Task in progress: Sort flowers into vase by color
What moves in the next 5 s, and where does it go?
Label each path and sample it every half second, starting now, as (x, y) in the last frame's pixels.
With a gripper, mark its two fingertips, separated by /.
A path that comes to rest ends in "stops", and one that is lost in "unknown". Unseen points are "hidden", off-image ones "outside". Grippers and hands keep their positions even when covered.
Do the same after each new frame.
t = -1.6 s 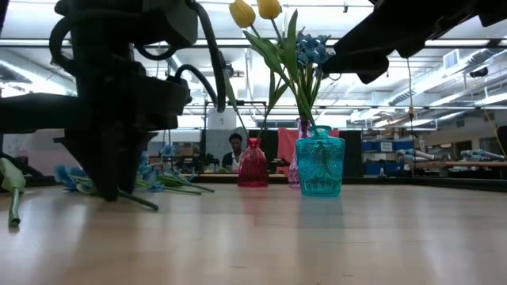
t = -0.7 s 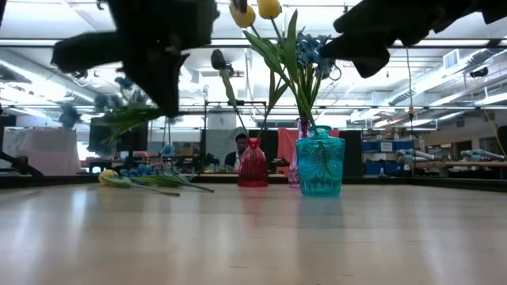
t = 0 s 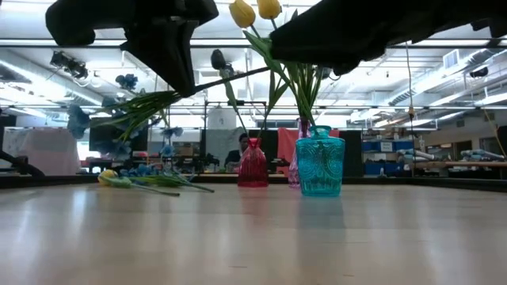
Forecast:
blue flower bunch: (143, 108) (137, 110) (131, 113) (137, 113) (152, 112) (164, 100) (161, 84) (163, 74) (175, 55) (190, 33) (197, 15)
robot's left gripper: (190, 93)/(188, 94) (191, 92)/(190, 93) (193, 91)/(191, 92) (212, 66)/(204, 71) (245, 12)/outside (218, 75)/(228, 54) (212, 77)/(220, 59) (206, 74)/(215, 57) (207, 69)/(211, 61) (209, 58)/(211, 55) (206, 8)/(208, 6)
robot's right gripper: (271, 41)/(272, 53) (256, 66)/(258, 69) (257, 76)/(257, 76) (259, 81)/(259, 81) (267, 83)/(268, 83) (269, 67)/(270, 67) (267, 63)/(268, 63) (269, 62)/(270, 62) (269, 64)/(270, 64) (260, 73)/(263, 72) (291, 24)/(293, 38)

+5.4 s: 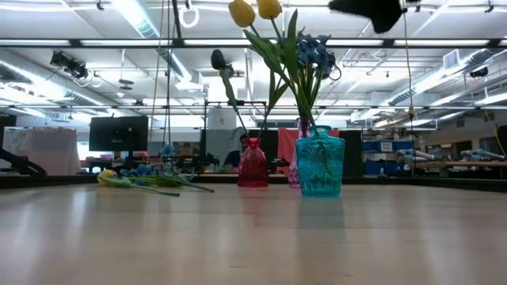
blue flower bunch: (176, 9) hidden hidden hidden hidden hidden (331, 3) (327, 4) (341, 4) (366, 8) (363, 16)
robot's right gripper: outside/(331, 5) outside outside/(358, 3) outside outside outside outside outside outside outside (347, 29)/(347, 30)

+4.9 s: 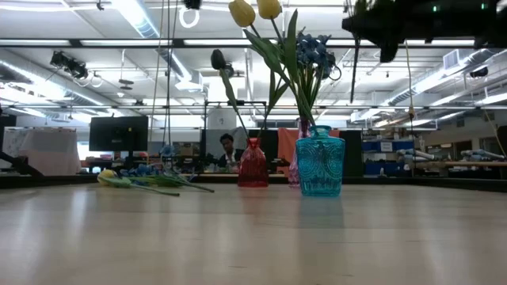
blue flower bunch: (362, 14) (368, 25) (360, 30) (351, 35) (346, 38) stops
yellow tulip: (281, 73) (281, 73) (281, 73) (281, 73) (283, 74) (290, 80) (294, 85) (295, 87) stops
robot's left gripper: outside (231, 36)/(236, 26) (230, 34)/(237, 27) (227, 86)/(235, 81) (259, 128)/(272, 126) (280, 142)/(294, 140) (293, 142)/(308, 139) (301, 134)/(315, 129) (307, 132)/(320, 129) (310, 134)/(317, 132) (311, 134)/(317, 133)
robot's right gripper: (342, 24)/(342, 25) (349, 32)/(349, 33) (326, 39)/(327, 40) (323, 46)/(323, 47) (323, 48)/(323, 49) (325, 48)/(326, 49) (326, 48)/(327, 49) (326, 46)/(326, 47) (325, 47)/(325, 48) (325, 47)/(325, 49) (313, 70)/(313, 71)

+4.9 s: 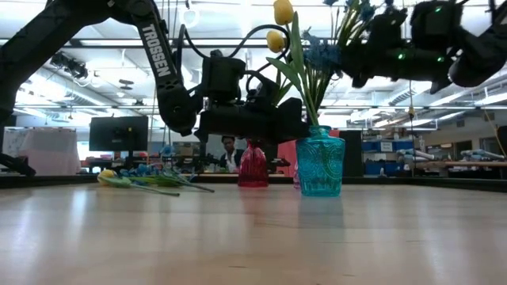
blue flower bunch: (344, 42) (346, 40) (349, 39) (351, 35) (355, 42) (358, 56) (368, 70) (383, 78) (390, 95) (390, 131) (390, 167)
robot's right gripper: (318, 61)/(318, 62) (309, 79)/(309, 80) (317, 59)/(317, 60) (314, 68)/(315, 71) (322, 58)/(323, 64) (326, 61)/(327, 67) (341, 58)/(343, 64) (355, 78)/(356, 86) (368, 80)/(368, 89) (372, 117)/(370, 125) (385, 109)/(384, 117)

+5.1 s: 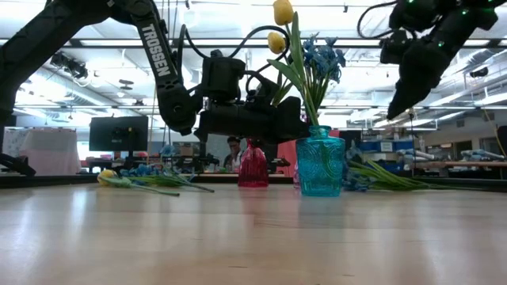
blue flower bunch: (390, 174) (390, 175) (390, 175) (388, 169) (385, 160) (383, 158) (381, 155) (381, 154) (383, 154) (384, 151) (381, 126)
blue flower bunch: (316, 85) (316, 85) (316, 85) (315, 86) (313, 84) (314, 72) (314, 69) (314, 75) stops
robot's left gripper: (310, 136)/(316, 134) (310, 136)/(316, 134) (310, 136)/(316, 134) (309, 136)/(315, 134) (306, 137)/(312, 135) (306, 134)/(312, 132) (308, 129)/(316, 127) (306, 113)/(320, 109) (306, 104)/(314, 101) stops
robot's right gripper: (390, 112)/(388, 119) (421, 168)/(409, 164) (418, 191)/(407, 186) (417, 193)/(414, 193) (402, 164)/(402, 164) (401, 152)/(400, 152) (408, 164)/(408, 164) (409, 163)/(408, 163) (409, 163)/(409, 163) (415, 162)/(414, 162) (409, 147)/(409, 147)

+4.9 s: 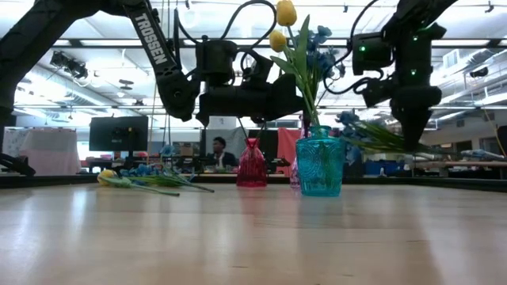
blue flower bunch: (385, 139) (367, 77) (351, 33) (342, 20) (336, 19) (324, 22) (315, 27) (318, 34) (317, 41) (309, 58) (306, 75)
blue flower bunch: (314, 76) (314, 75) (314, 75) (310, 74) (305, 71) (302, 69) (299, 67) stops
robot's left gripper: (309, 103)/(312, 102) (309, 105)/(312, 104) (306, 108)/(309, 106) (305, 103)/(308, 101) (303, 95)/(306, 92) (298, 88)/(301, 85) (297, 87)/(300, 85) (296, 88)/(300, 86) stops
robot's right gripper: (410, 150)/(410, 150) (376, 97)/(376, 97) (346, 31)/(346, 32) (338, 31)/(338, 32) (330, 14)/(330, 15) (312, 22)/(312, 22) (306, 36)/(307, 36) (313, 39)/(313, 40) (307, 51)/(308, 51) (298, 79)/(299, 79) (296, 106)/(297, 106)

